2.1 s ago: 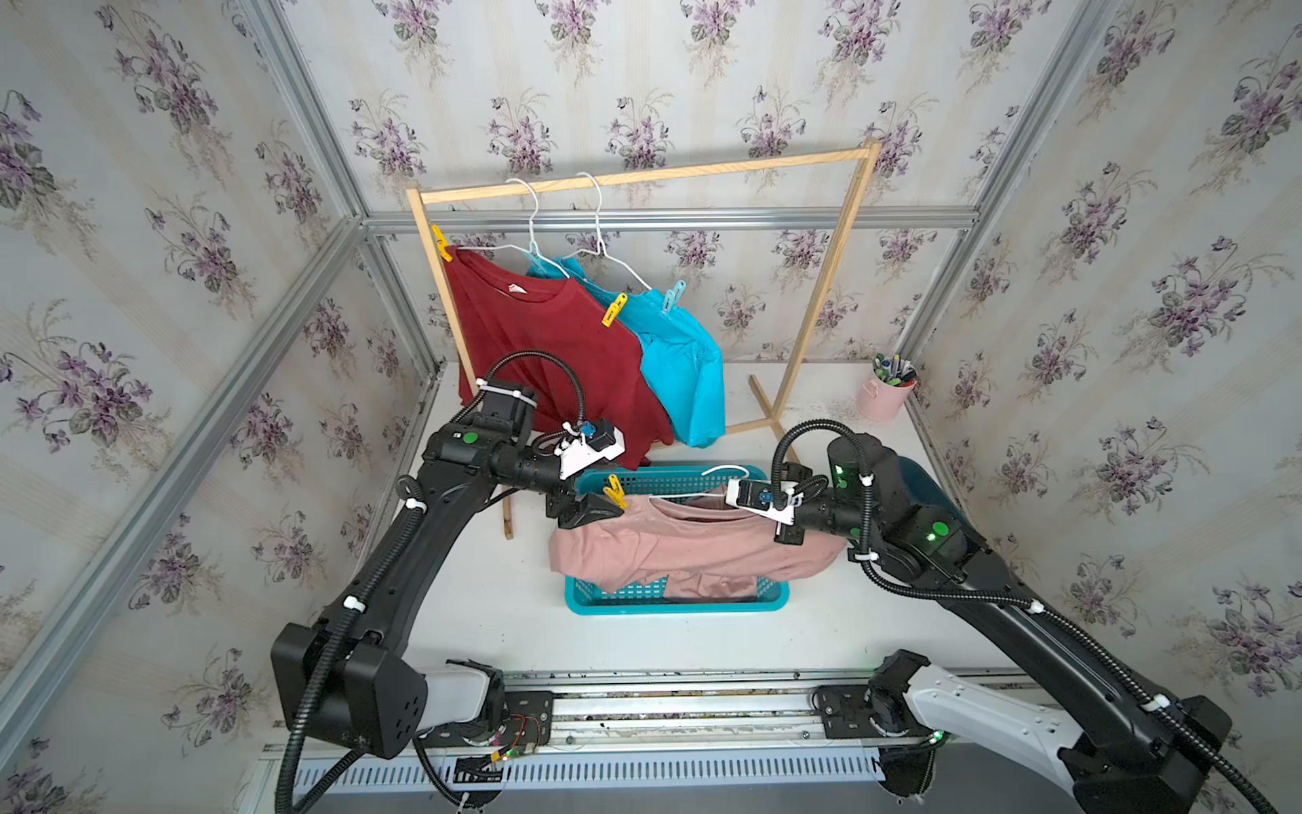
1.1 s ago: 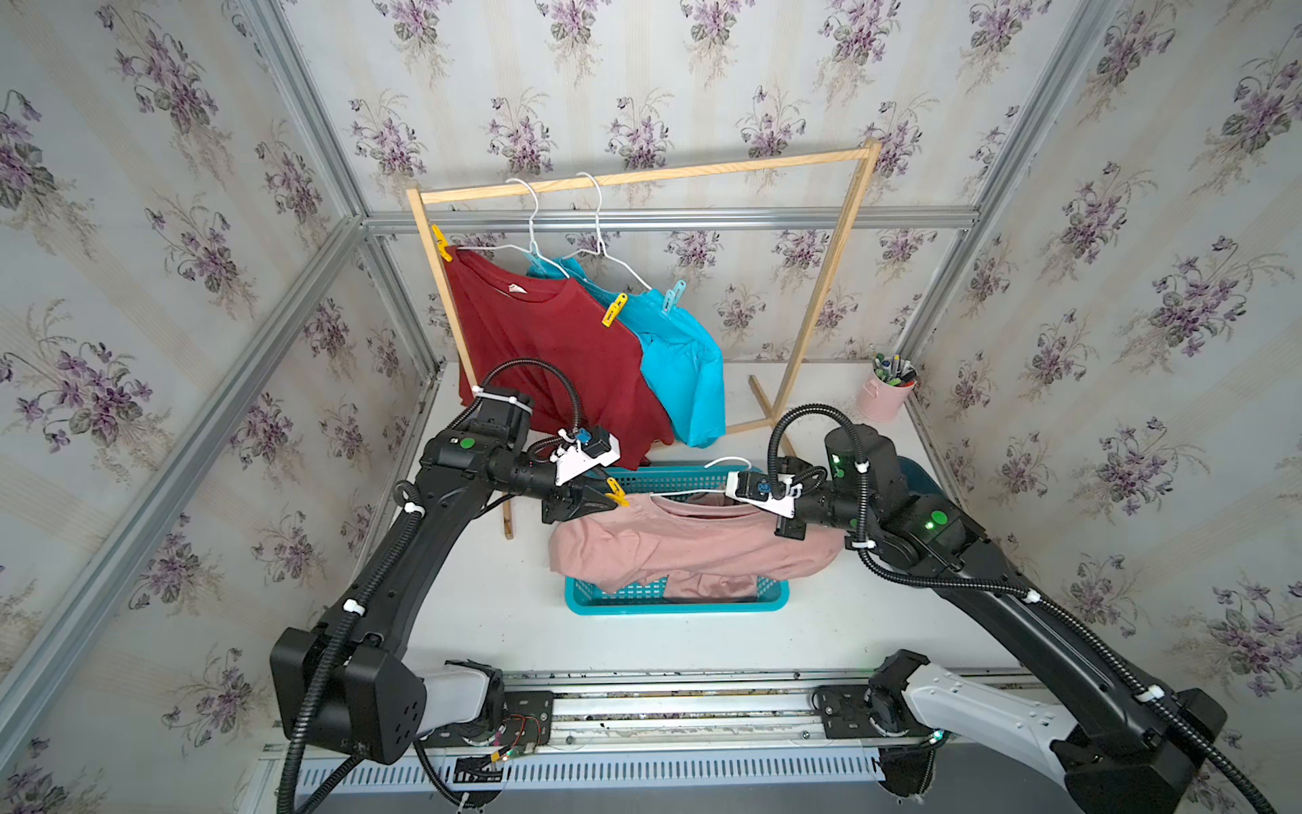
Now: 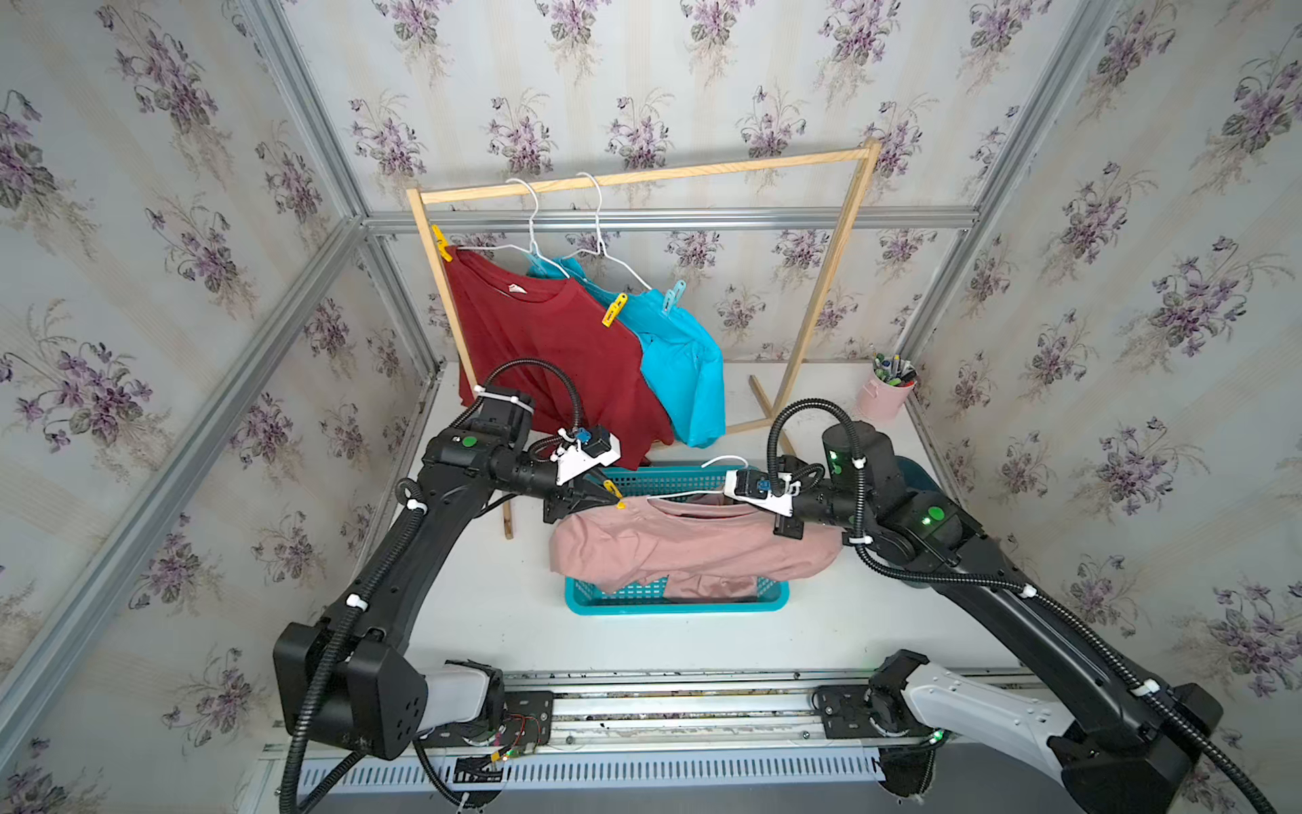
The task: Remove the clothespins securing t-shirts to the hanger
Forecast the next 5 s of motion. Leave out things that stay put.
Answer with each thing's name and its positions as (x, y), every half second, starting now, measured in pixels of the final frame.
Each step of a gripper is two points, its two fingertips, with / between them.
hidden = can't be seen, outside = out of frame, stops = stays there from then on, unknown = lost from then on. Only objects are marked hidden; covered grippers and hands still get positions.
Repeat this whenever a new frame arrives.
yellow clothespin: (614, 495) (607, 485) (604, 478) (599, 476) (633, 480) (745, 511) (875, 515) (902, 514) (892, 519) (885, 521) hidden
white wire hanger: (712, 499) (708, 491) (700, 490) (682, 499) stops
robot's left gripper: (616, 490)/(617, 500) (609, 482)/(611, 493) (609, 474)/(611, 484) (597, 469)/(600, 480) (618, 472)/(621, 482) (746, 515)/(746, 526) (905, 514)/(907, 525) (903, 488)/(921, 517) (890, 465)/(918, 507) (827, 464)/(853, 512) (662, 458)/(698, 480)
robot's right gripper: (730, 492)/(730, 489) (729, 489)/(730, 487) (732, 490)/(732, 488) (685, 507)/(687, 499) (693, 509)/(708, 467) (839, 412)/(875, 410) (913, 405)/(950, 424) (915, 428)/(938, 450) (912, 420)/(931, 437) (835, 431)/(855, 440) (761, 452)/(781, 453)

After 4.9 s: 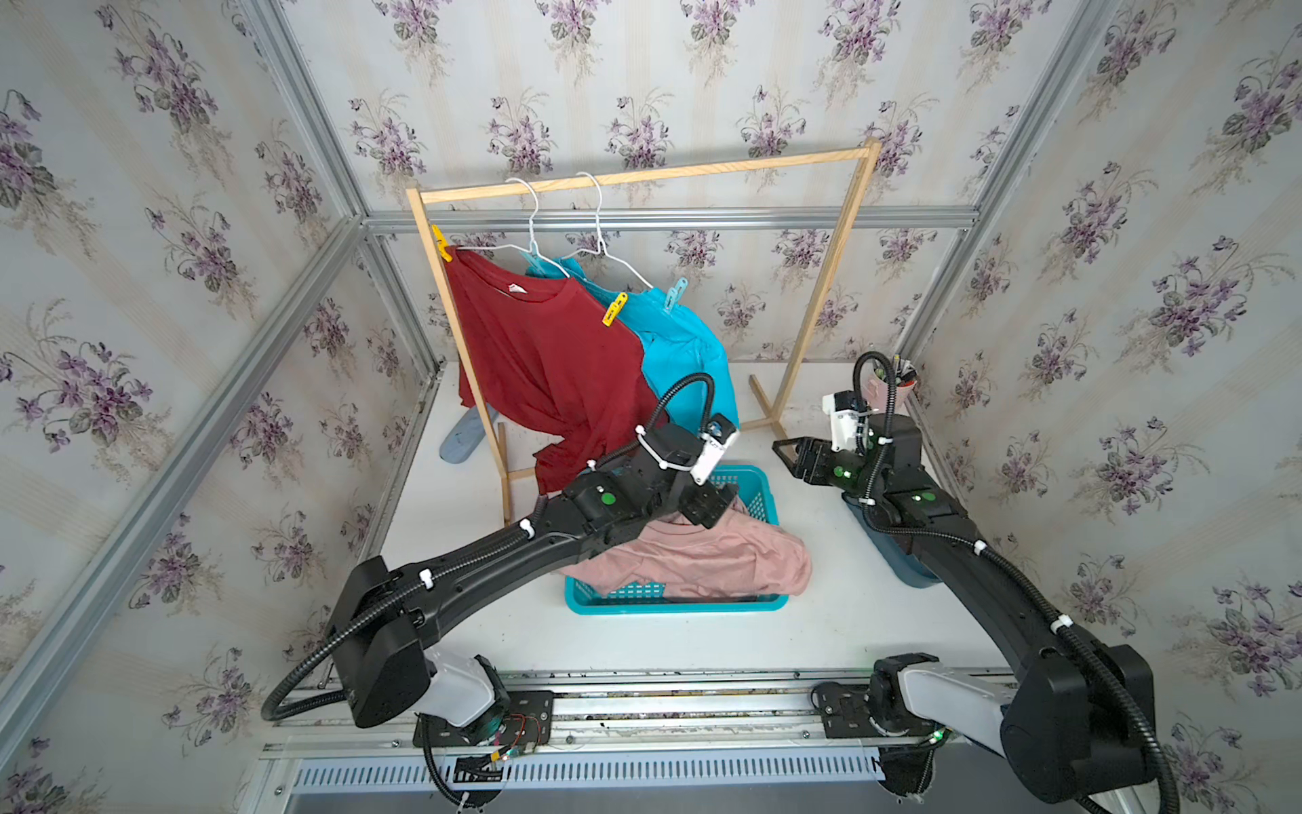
pink t-shirt: (677, 551) (677, 551) (676, 551) (659, 547) (657, 542) (644, 538) (627, 527) (627, 518) (629, 516) (630, 512) (632, 503)
white wire hanger: (677, 499) (677, 499) (674, 497) (665, 495) (646, 492) (634, 473) (628, 447) (626, 439) (621, 437) (620, 431) (652, 411)
robot's left gripper: (698, 456)/(735, 489) (654, 470)/(683, 480) (670, 477)/(691, 483) (683, 477)/(686, 477) (684, 490)/(686, 491) (669, 458)/(671, 460) (665, 408)/(667, 410) (665, 418)/(666, 420) (644, 411)/(645, 414) (631, 407)/(632, 409) (667, 376)/(669, 379)
robot's right gripper: (777, 444)/(798, 447) (717, 489)/(736, 482) (697, 506)/(709, 499) (703, 496)/(705, 494) (732, 462)/(739, 457) (729, 450)/(737, 441) (732, 466)/(758, 439) (743, 468)/(746, 465) (750, 465)/(751, 463) (768, 453)/(769, 452) (767, 443)/(769, 442)

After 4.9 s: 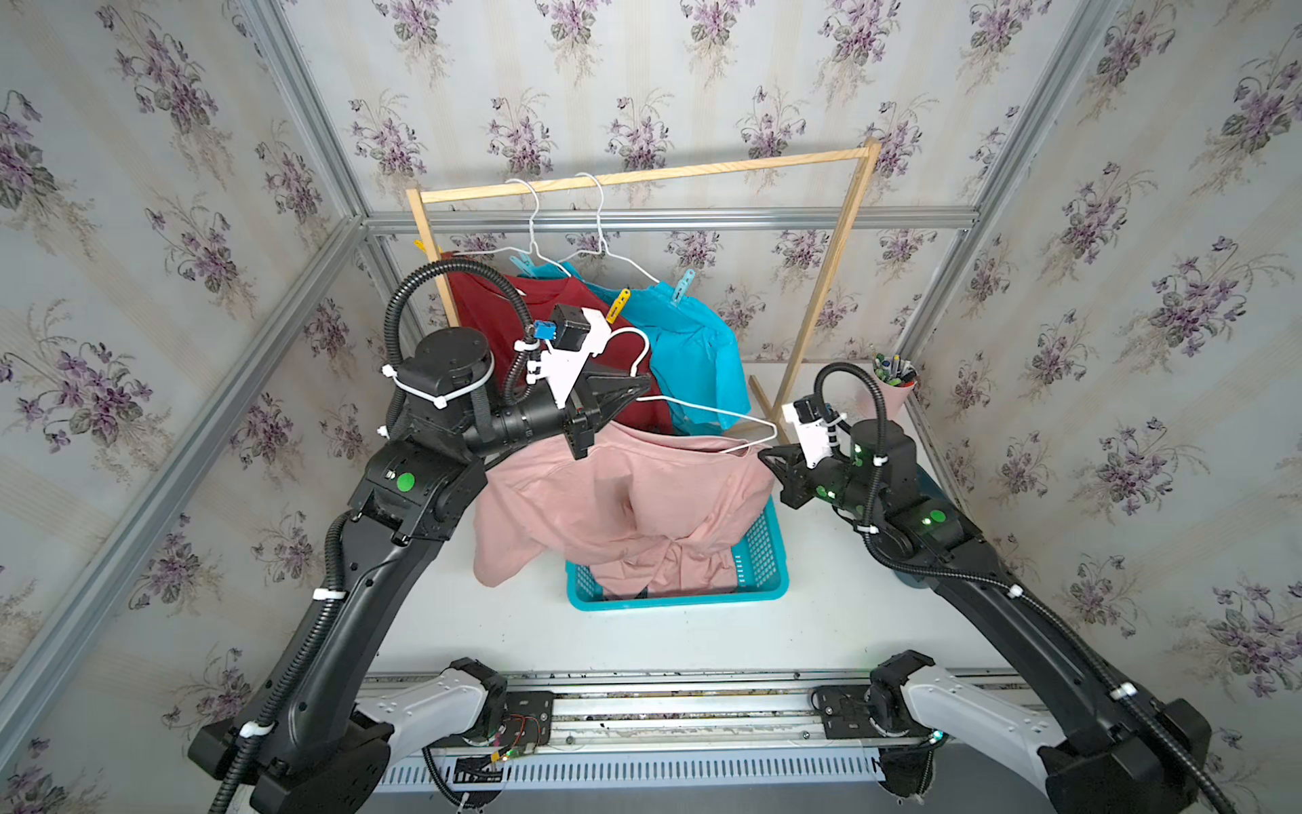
pink t-shirt: (627, 503) (655, 503) (683, 488) (709, 484) (697, 506) (692, 523) (683, 534) (677, 538) (675, 540) stops
white wire hanger: (635, 411) (724, 413) (770, 402) (787, 392) (746, 415) (701, 418) (669, 426) (646, 432) (626, 434) (615, 446) (630, 445)
robot's left gripper: (648, 379)/(650, 382) (740, 361)/(742, 364) (779, 335)/(781, 338) (801, 328)/(803, 331) (752, 371)/(754, 373) (705, 367)/(708, 368) (656, 366)/(659, 367) (649, 368)/(652, 370) (610, 376)/(614, 378) (604, 388)/(607, 390) (644, 406)/(646, 409)
robot's right gripper: (761, 452)/(763, 451) (787, 432)/(788, 431) (850, 408)/(852, 407) (869, 393)/(871, 392) (801, 417)/(803, 416) (738, 443)/(739, 442) (685, 455)/(688, 452) (689, 467)/(719, 451) (692, 486)/(726, 459) (713, 515)/(749, 480) (772, 472)/(820, 453)

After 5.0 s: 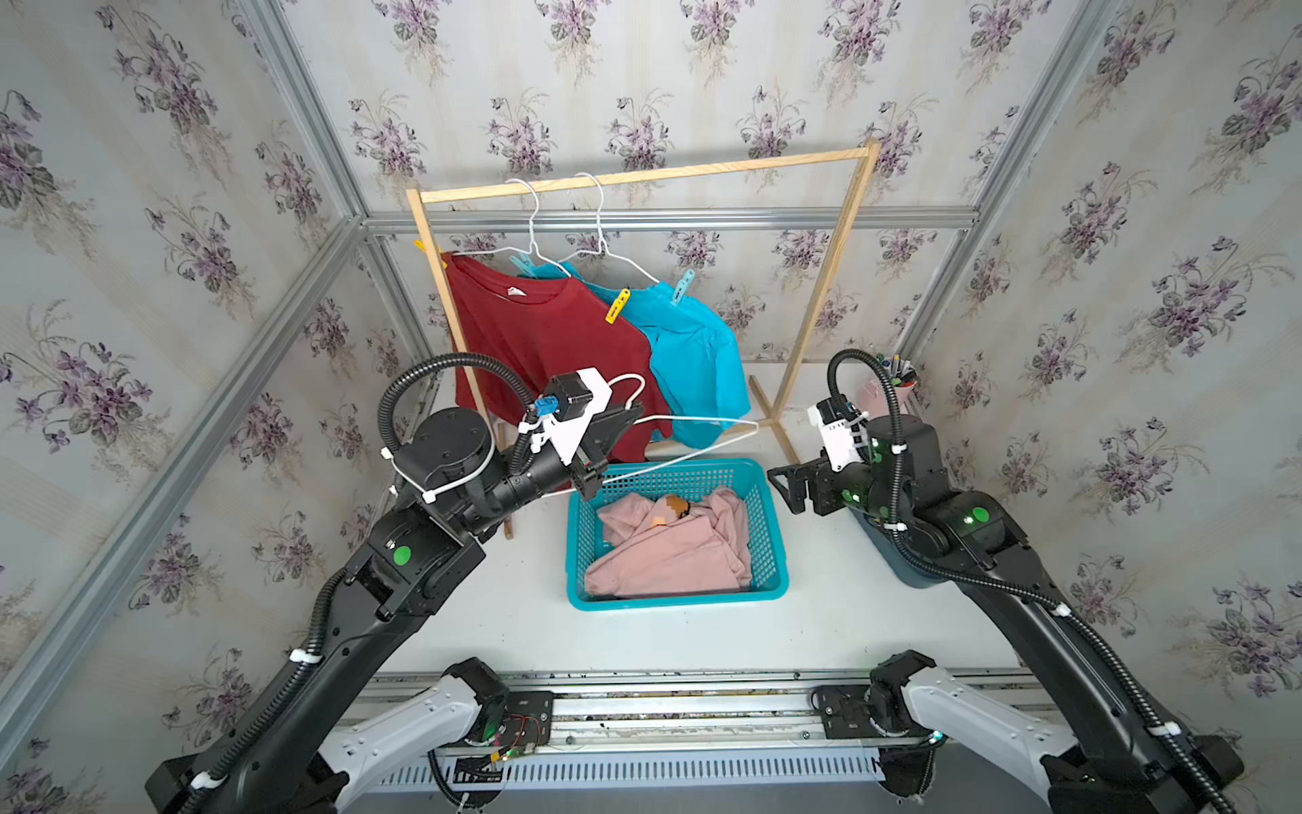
white wire hanger: (629, 444) (655, 460) (657, 470) (661, 467) (673, 460) (700, 468) (740, 470) (792, 426) (810, 331) (811, 256) (810, 264)
robot's left gripper: (639, 404)/(641, 407) (678, 410)/(679, 412) (681, 416)/(681, 419) (683, 412)/(684, 414) (678, 403)/(685, 425) (668, 391)/(678, 428) (660, 386)/(675, 423) (659, 385)/(675, 420) (590, 361)/(632, 391) (599, 374)/(638, 402) (604, 384)/(642, 413)
robot's right gripper: (772, 473)/(821, 454) (761, 486)/(776, 457) (745, 480)/(745, 478) (732, 491)/(732, 489) (747, 490)/(747, 488) (773, 505)/(774, 504) (809, 526)/(810, 525) (847, 481)/(849, 480) (824, 367)/(826, 367) (818, 296)/(820, 296) (816, 306)/(818, 306)

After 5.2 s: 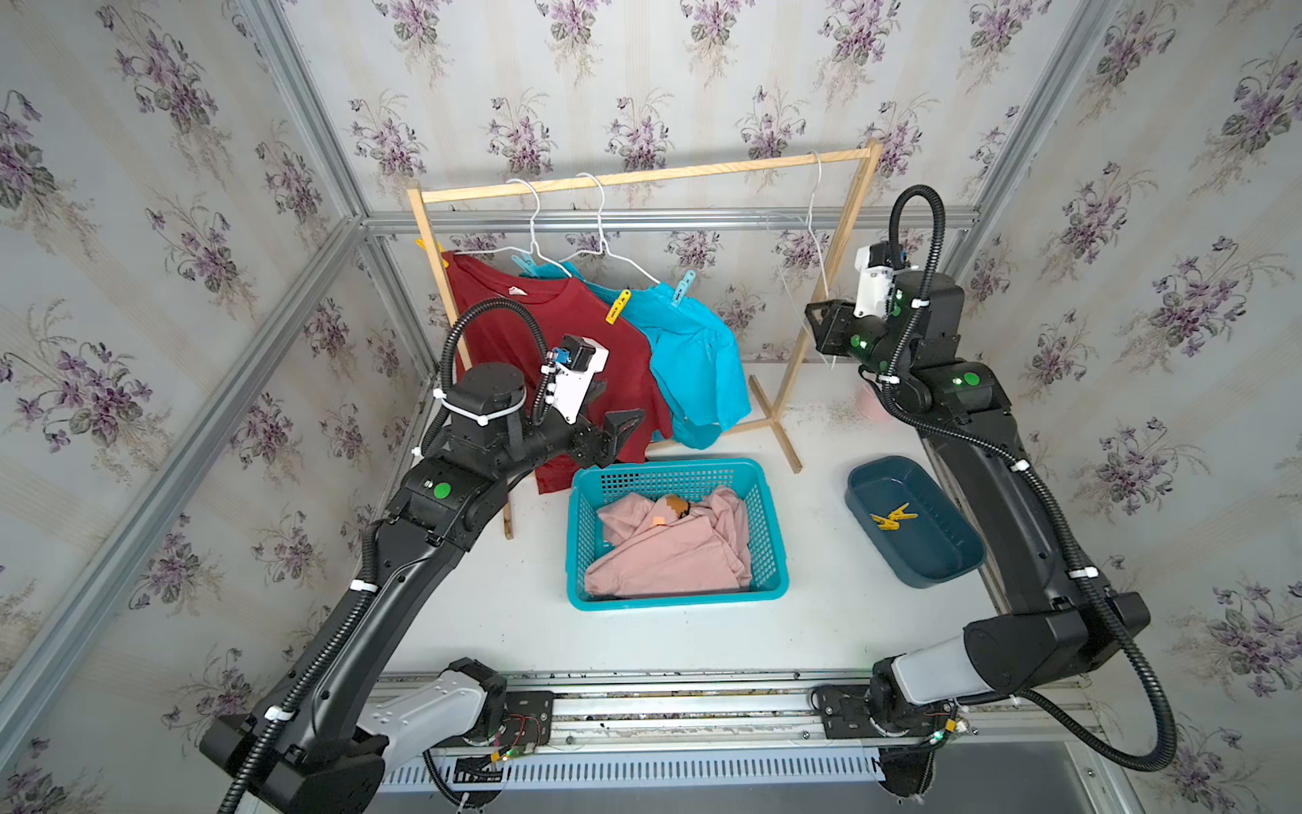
turquoise t-shirt: (659, 350) (659, 350) (659, 350) (660, 350) (661, 350) (663, 345) (657, 336) (677, 342) (709, 353) (752, 351) (785, 349)
white wire hanger: (604, 265) (604, 265) (604, 265) (604, 265) (604, 265) (618, 258) (620, 243) (648, 244) (691, 254) (773, 241) (844, 230)
light blue clothespin: (684, 285) (684, 285) (684, 285) (684, 285) (684, 285) (685, 286) (690, 275) (718, 281) (759, 296) (866, 316) (966, 335)
light blue clothespin: (521, 265) (521, 265) (521, 265) (521, 265) (521, 265) (555, 237) (550, 225) (575, 228) (622, 231) (673, 185) (713, 149)
robot's left gripper: (606, 385)/(643, 414) (599, 386)/(637, 413) (588, 406)/(629, 423) (597, 426)/(635, 443) (606, 413)/(643, 432) (604, 422)/(640, 443) (605, 414)/(642, 434) (601, 413)/(638, 434) (603, 405)/(641, 425) (607, 383)/(645, 402) (608, 357)/(646, 378)
robot's right gripper: (810, 307)/(823, 309) (824, 314)/(861, 316) (699, 352)/(735, 330) (679, 337)/(717, 316) (683, 307)/(710, 292) (680, 316)/(681, 315) (686, 305)/(687, 304) (710, 292)/(712, 291) (758, 323)/(760, 322) (848, 344)/(850, 343) (925, 350)/(927, 348)

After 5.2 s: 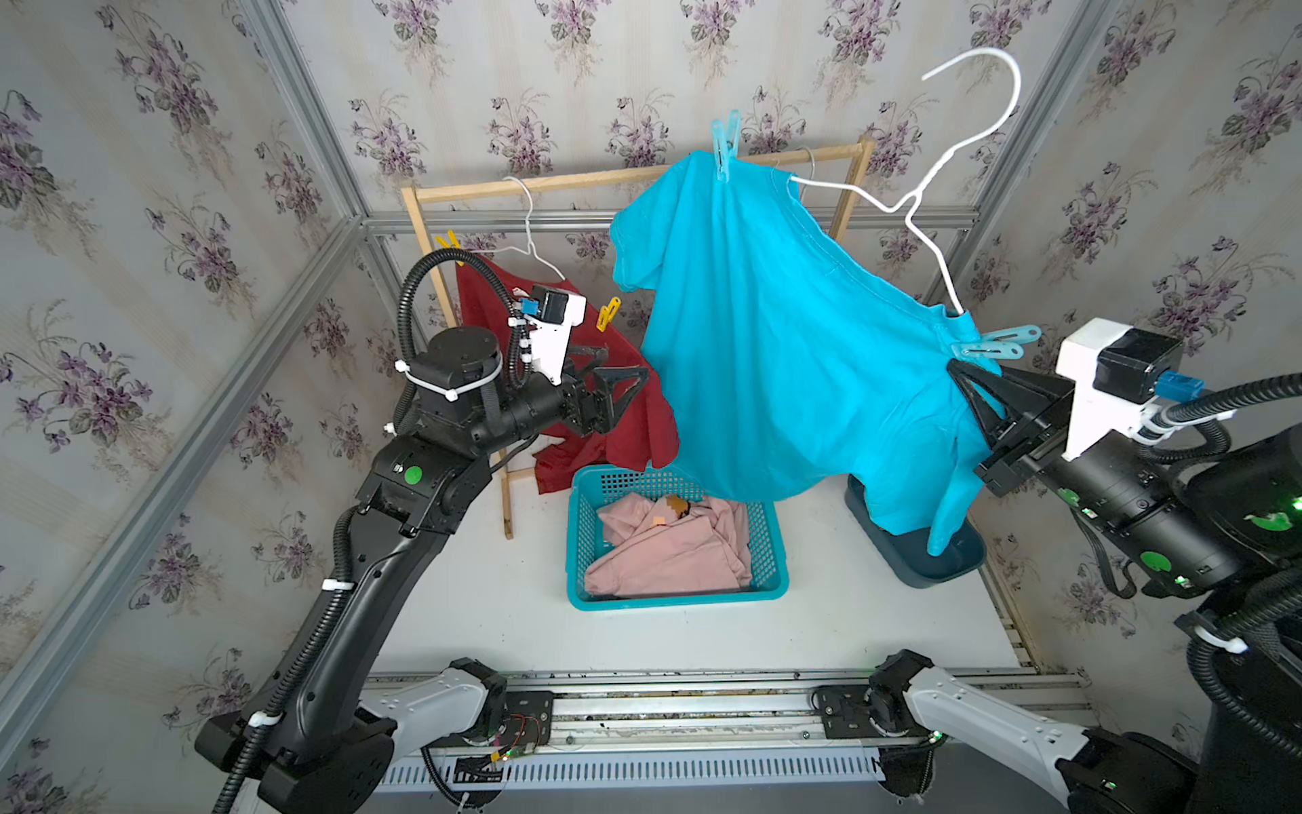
turquoise t-shirt: (793, 350) (828, 407) (810, 413) (740, 478) (692, 501) (680, 503) (670, 505) (661, 507) (664, 511) stops
white wire hanger: (865, 230) (905, 309) (895, 313) (751, 374) (669, 411) (658, 417) (649, 422) (649, 425) (651, 432) (654, 439) (655, 444)
light blue clothespin: (997, 344) (1029, 413) (1040, 423) (883, 431) (783, 429) (766, 426) (753, 422) (757, 415) (759, 428) (761, 440) (763, 448)
light blue clothespin: (726, 144) (765, 218) (718, 220) (608, 334) (555, 409) hidden hidden (533, 468) stops
robot's left gripper: (607, 352)/(647, 373) (620, 359)/(658, 375) (603, 357)/(643, 375) (577, 367)/(619, 384) (578, 373)/(618, 403) (632, 385)/(655, 423) (657, 396)/(662, 406) (663, 398)/(664, 400) (660, 394)/(661, 396) (672, 413)/(672, 416) (671, 423)/(672, 426)
robot's right gripper: (948, 358)/(950, 356) (983, 419)/(985, 418) (983, 427)/(985, 425) (856, 446)/(858, 444) (778, 445)/(779, 443) (752, 445)/(752, 443) (749, 441)/(749, 439) (746, 445)/(751, 422) (767, 408)/(796, 352) (766, 441)/(776, 383) (761, 435)/(763, 394)

